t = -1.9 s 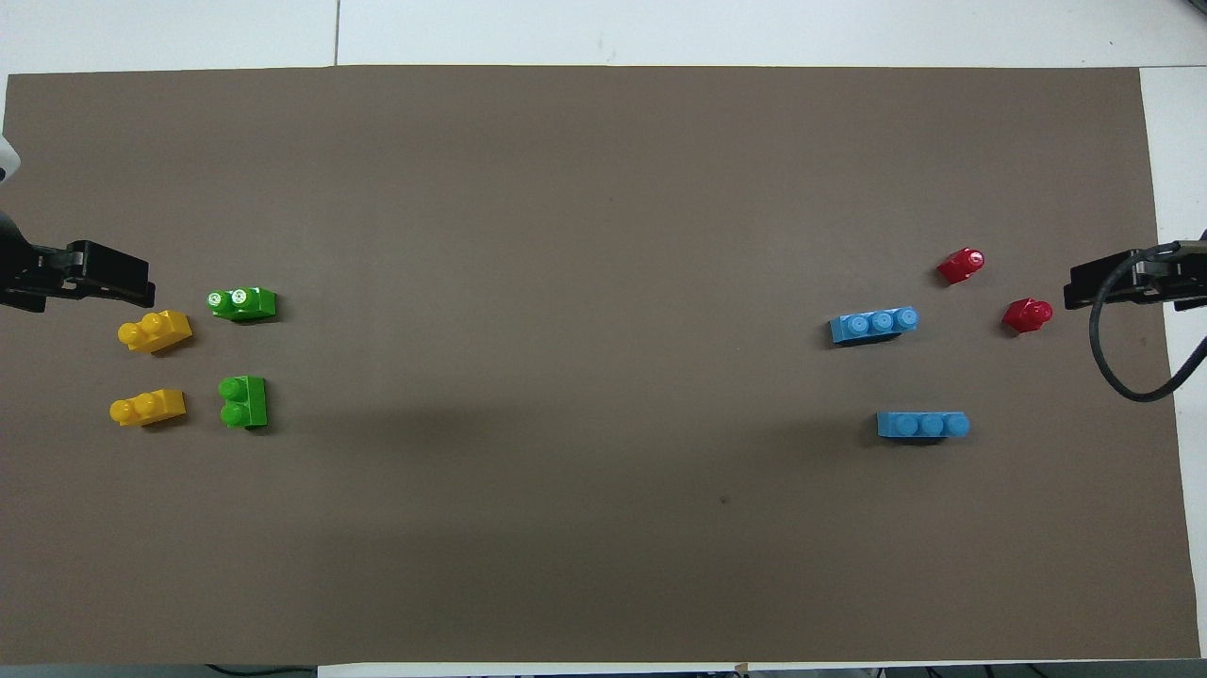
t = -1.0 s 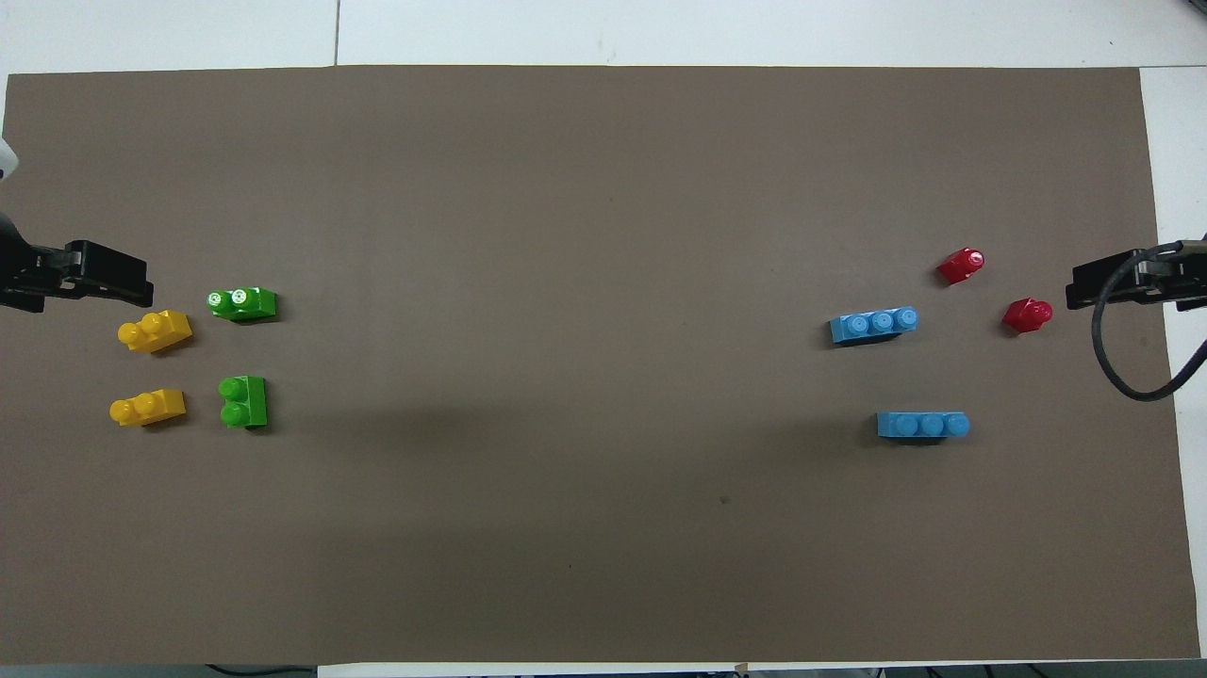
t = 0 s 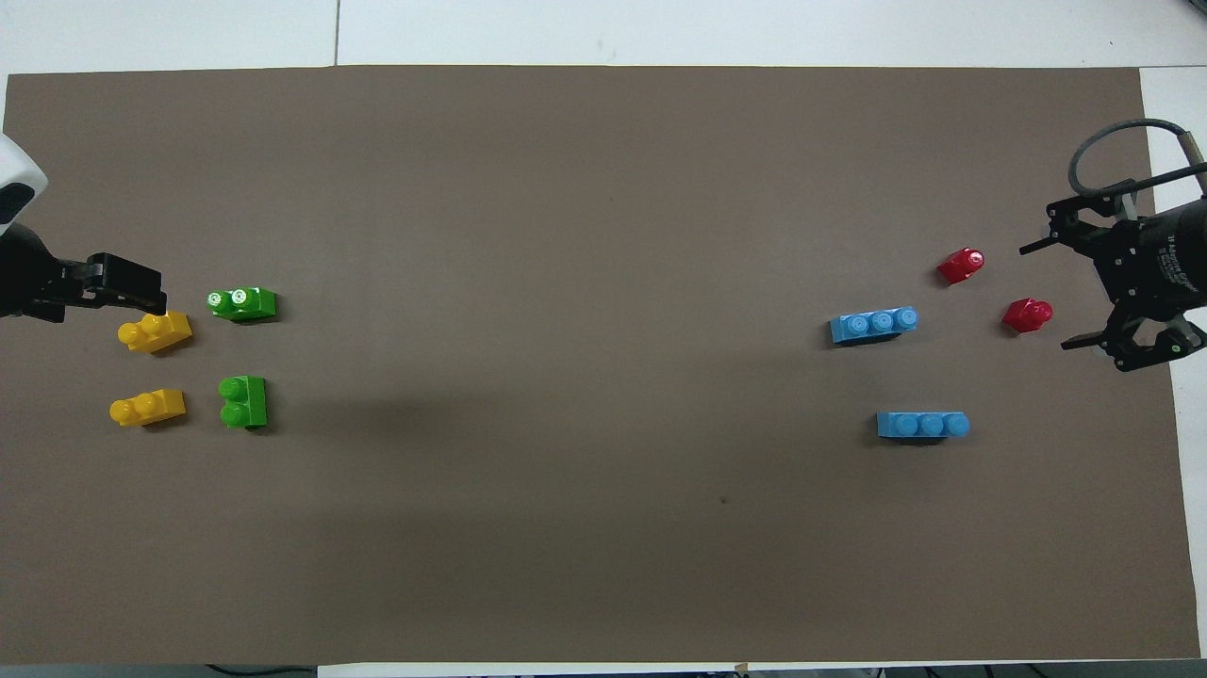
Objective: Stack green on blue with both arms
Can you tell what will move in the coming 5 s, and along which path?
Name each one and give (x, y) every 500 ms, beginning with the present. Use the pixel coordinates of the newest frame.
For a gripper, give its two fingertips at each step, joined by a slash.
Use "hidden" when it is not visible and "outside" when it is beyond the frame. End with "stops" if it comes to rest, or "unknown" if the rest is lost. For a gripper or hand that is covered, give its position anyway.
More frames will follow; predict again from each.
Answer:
blue three-stud brick: (873, 326) (873, 326) (873, 326) (873, 326) (873, 326) (873, 326) (873, 326) (871, 318) (839, 299) (727, 287) (659, 313)
robot's left gripper: (154, 302)/(57, 310) (169, 312)/(76, 320) (213, 351)/(130, 358) (236, 376)/(159, 383) (251, 391)/(178, 398) (259, 396)/(188, 403) (266, 396)/(197, 404) (269, 395)/(200, 402) (270, 396)/(202, 403) (261, 401)/(224, 405) (248, 388)/(223, 391)
robot's right gripper: (1071, 338)/(1030, 251) (1020, 329)/(1000, 248) (961, 346)/(943, 276) (943, 360)/(928, 293) (921, 344)/(911, 277) (909, 344)/(899, 278) (906, 345)/(895, 281) (893, 328)/(889, 304) (862, 309)/(857, 285) (755, 294)/(750, 268) (674, 319)/(670, 293)

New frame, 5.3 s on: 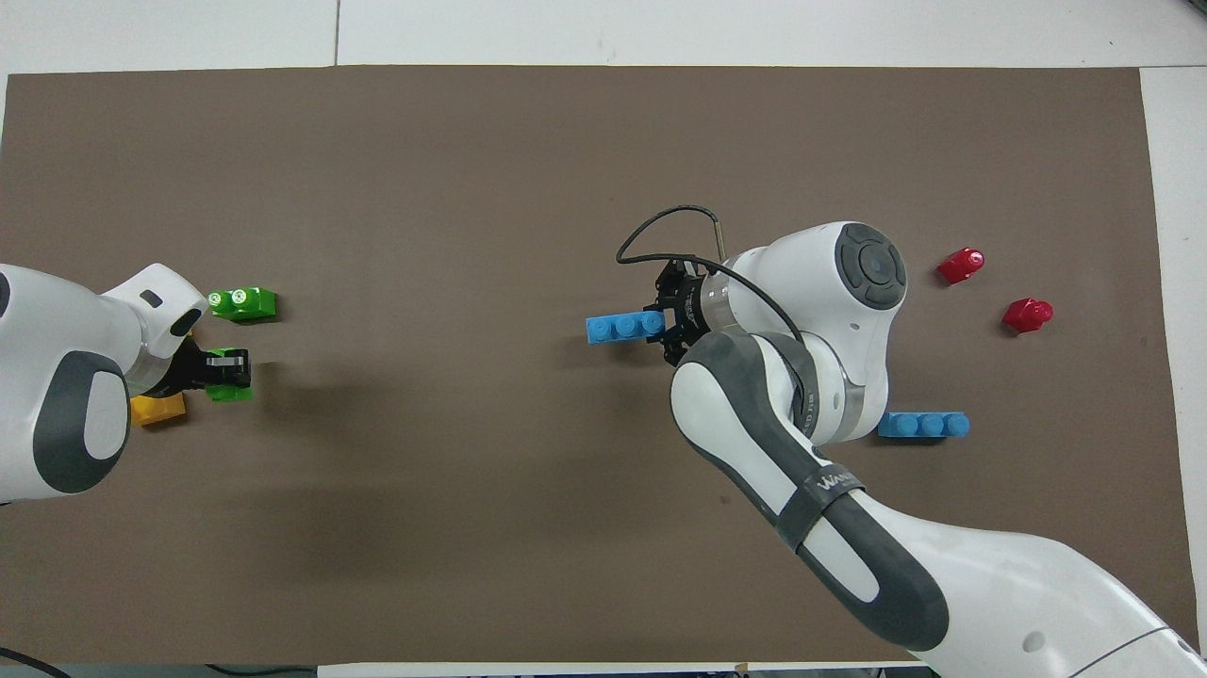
green two-stud brick: (228, 375) (253, 365) (318, 363) (383, 361) (441, 347) (490, 328) hidden hidden hidden hidden hidden
blue three-stud brick: (624, 328) (585, 339) stops
robot's left gripper: (241, 376)/(215, 379) (264, 361)/(238, 368) (307, 356)/(283, 369) (389, 344)/(372, 366) (444, 336)/(437, 363) (490, 311)/(496, 338) (542, 308)/(547, 334) (554, 311)/(558, 336) (554, 313)/(560, 339) (565, 319)/(570, 345) (568, 323)/(572, 348)
robot's right gripper: (653, 336)/(650, 311) (611, 349)/(610, 324) stops

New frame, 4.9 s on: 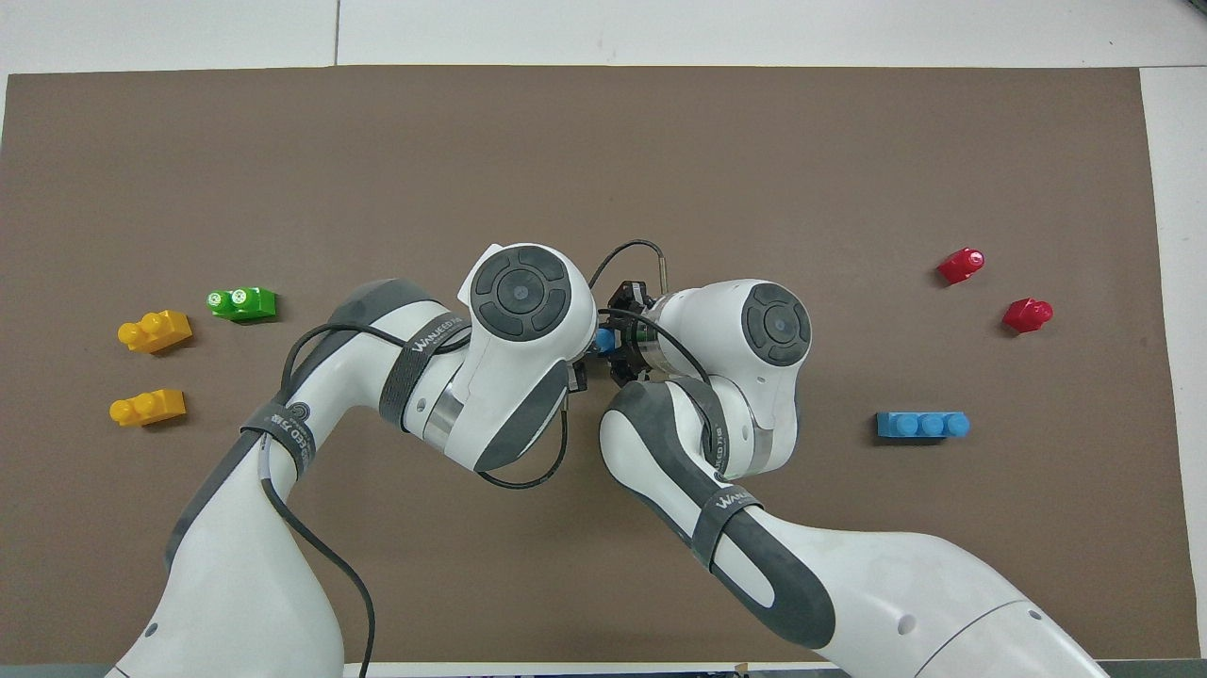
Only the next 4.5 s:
robot's left gripper: (567, 323)/(572, 348) (568, 325)/(572, 350) (559, 323)/(563, 372) (518, 285)/(521, 361) (382, 263)/(346, 346) (252, 287)/(173, 348) (196, 317)/(102, 349) (199, 330)/(104, 347) (212, 329)/(120, 343) (209, 330)/(115, 343)
robot's right gripper: (604, 351)/(603, 327) (604, 351)/(603, 327) (604, 351)/(603, 327) (611, 350)/(610, 322) (644, 348)/(646, 295) (729, 298)/(733, 234) (886, 274)/(851, 206) (1043, 265)/(968, 223) (1130, 306)/(1037, 297) (1140, 305)/(1044, 299)

